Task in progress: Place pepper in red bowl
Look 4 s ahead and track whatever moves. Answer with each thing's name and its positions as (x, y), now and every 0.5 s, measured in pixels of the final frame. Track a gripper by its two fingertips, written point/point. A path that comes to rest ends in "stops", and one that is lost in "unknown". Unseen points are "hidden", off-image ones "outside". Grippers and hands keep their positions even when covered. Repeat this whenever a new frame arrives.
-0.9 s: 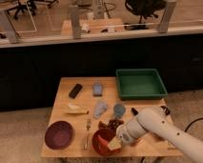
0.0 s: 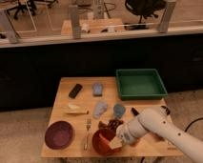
red chili pepper: (107, 141) (107, 141) (107, 142) (107, 142) (107, 142) (107, 141) (107, 141) (107, 142) (107, 146)
robot's right gripper: (113, 144)/(110, 148) (114, 144)/(111, 147) (113, 144)/(111, 148) (113, 144)/(111, 148) (113, 144)/(110, 148) (113, 144)/(110, 148) (113, 144)/(110, 148) (117, 139)/(107, 152) (119, 137)/(106, 152)

